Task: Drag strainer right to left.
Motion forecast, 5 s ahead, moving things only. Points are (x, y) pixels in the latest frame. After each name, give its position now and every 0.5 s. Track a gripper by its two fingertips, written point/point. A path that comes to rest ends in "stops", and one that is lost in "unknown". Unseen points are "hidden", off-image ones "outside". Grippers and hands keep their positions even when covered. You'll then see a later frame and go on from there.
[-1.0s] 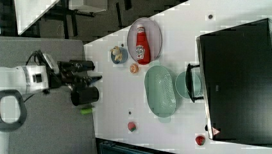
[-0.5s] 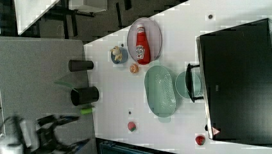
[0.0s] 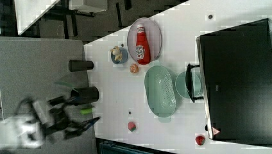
green oval strainer: (160, 91) (160, 91) (160, 91) (160, 91) (160, 91) (152, 92) (143, 93) (135, 93) (128, 93) (121, 93) (114, 94)
black robot gripper: (79, 97)/(100, 117) (111, 91)/(124, 109) (143, 84)/(149, 102) (159, 82)/(161, 98) (163, 82)/(164, 98) (153, 84)/(155, 99) (143, 86)/(145, 101) (135, 86)/(136, 101) (128, 87)/(129, 101) (121, 87)/(122, 101) (115, 89)/(116, 102)

